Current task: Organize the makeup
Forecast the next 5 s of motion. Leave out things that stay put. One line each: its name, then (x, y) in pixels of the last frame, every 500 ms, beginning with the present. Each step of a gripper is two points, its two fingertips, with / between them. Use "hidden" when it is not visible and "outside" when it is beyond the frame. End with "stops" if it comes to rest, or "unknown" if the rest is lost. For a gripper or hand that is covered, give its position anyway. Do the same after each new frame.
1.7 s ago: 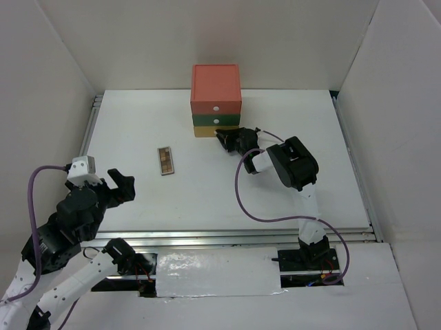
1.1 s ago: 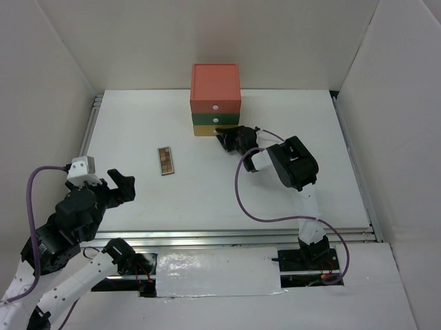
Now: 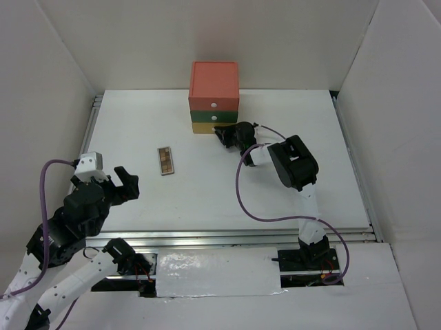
robot's left gripper: (110, 180)/(138, 175) (110, 180)/(138, 175) (110, 180)/(137, 175) (109, 180)/(137, 175) (110, 180)/(138, 175) (110, 180)/(137, 175) (110, 180)/(137, 176) (110, 180)/(137, 176) (124, 176)/(150, 172) (184, 178)/(199, 169) (207, 157)/(214, 146)
robot's right gripper: (217, 127)/(217, 131) (217, 129)/(218, 132) (218, 135)/(220, 142) (216, 131)/(218, 140) (215, 127)/(217, 135) (215, 127)/(216, 133) (215, 127)/(216, 129) (219, 138)/(219, 140) (226, 127)/(230, 136) (266, 131)/(275, 136) (269, 154)/(276, 153)

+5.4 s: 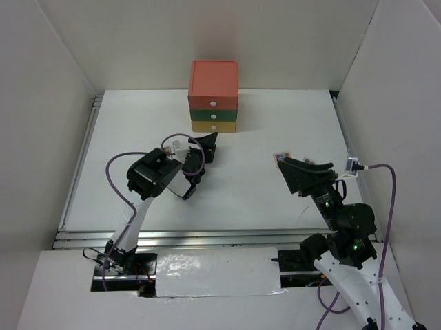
robot's left gripper: (214, 144)/(215, 132) (214, 140)/(215, 129) (210, 134)/(211, 124) (212, 131)/(212, 123) (212, 128)/(213, 124) (213, 128)/(213, 124) (213, 137)/(213, 136) (216, 143)/(218, 135) (211, 132)/(213, 123) stops
robot's right gripper: (279, 159)/(285, 155) (287, 164)/(291, 158) (283, 165)/(287, 160) stops

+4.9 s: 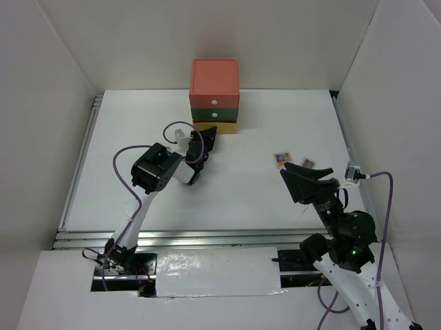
red and green drawer cabinet: (214, 90) (214, 90) (214, 91) (215, 93) (215, 97) (215, 101) stops
yellow drawer: (215, 127) (215, 127) (214, 129) (216, 133) (216, 139) (217, 144) (217, 148) stops
robot's left gripper: (213, 131)/(214, 126) (213, 130)/(214, 126) (213, 135)/(213, 131) (215, 141)/(216, 138) (215, 148)/(216, 144) (217, 155)/(219, 151) (216, 159)/(218, 155) (218, 166)/(224, 158) (223, 136)/(237, 127) (221, 136)/(228, 135) (228, 137)/(230, 137)

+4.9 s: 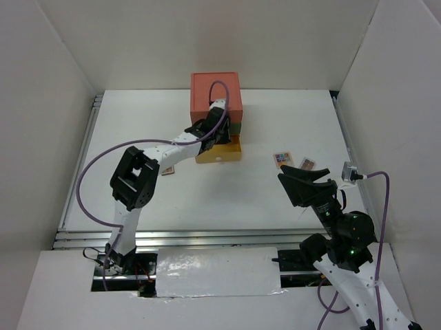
yellow drawer: (218, 149) (226, 142) (229, 147) stops
long brown eyeshadow palette: (165, 161) (165, 161) (165, 161) (165, 161) hidden (165, 161) (165, 161) (168, 165) hidden hidden (232, 153)
robot's left gripper: (227, 136)/(228, 136) (231, 136)/(235, 137) (218, 149)/(226, 151) (213, 147)/(225, 150) (192, 136)/(215, 132) (158, 164)/(178, 153) (156, 170)/(173, 161) (160, 172)/(174, 166) (193, 141)/(209, 146) (222, 132)/(235, 141) (219, 139)/(235, 150)
robot's right gripper: (279, 171)/(281, 163) (279, 171)/(281, 164) (280, 172)/(282, 163) (280, 172)/(281, 163) (269, 170)/(273, 161) (249, 163)/(257, 158) (247, 164)/(255, 158) (251, 165)/(258, 157) (260, 158)/(271, 152) (269, 157)/(282, 151) (270, 157)/(284, 151)

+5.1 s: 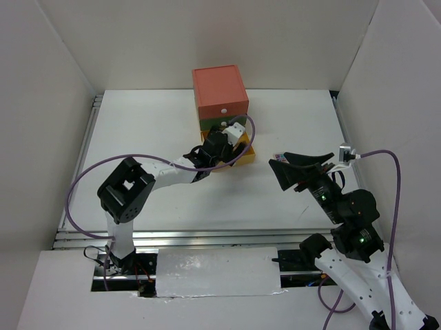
square multicolour eyeshadow palette: (283, 160) (283, 160) (283, 160) (283, 160) (283, 160) (283, 160) (281, 159) (280, 159) (280, 158) (269, 144) (227, 132)
robot's left gripper: (218, 138)/(235, 150) (228, 134)/(247, 147) (272, 133)/(294, 137) (240, 149)/(263, 150) (178, 152)/(204, 150) (156, 171)/(182, 170) (161, 174)/(186, 175) (158, 174)/(183, 175) (157, 173)/(182, 175) (156, 175)/(181, 177) (143, 179)/(168, 182)
robot's right gripper: (270, 157)/(284, 151) (276, 153)/(292, 147) (300, 145)/(317, 148) (295, 133)/(316, 146) (290, 122)/(310, 133) (278, 146)/(298, 152) (270, 157)/(290, 161) (271, 157)/(291, 159) (273, 158)/(290, 159) (257, 139)/(276, 139) (218, 128)/(237, 128)

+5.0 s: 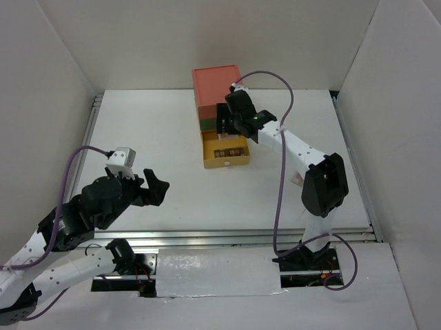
square multicolour eyeshadow palette: (227, 132) (228, 145) stops
slim pink makeup palette: (303, 173) (303, 173) (303, 173) (303, 173) (303, 173) (300, 171) (285, 161) (242, 139) (223, 143) (220, 142) (220, 140)
robot's left gripper: (144, 179)/(169, 182) (140, 181)/(165, 185) (139, 181)/(164, 185) (136, 184)/(163, 185) (134, 184)/(160, 185) (136, 184)/(162, 185) stops
robot's right gripper: (218, 127)/(237, 127) (219, 139)/(237, 139) (233, 137)/(255, 139) (295, 160)/(315, 171) (293, 169)/(312, 178) (294, 169)/(306, 175) (286, 160)/(298, 166) (236, 134)/(248, 141) (216, 131)/(228, 144) (230, 142)/(239, 152) (238, 166)/(238, 166)

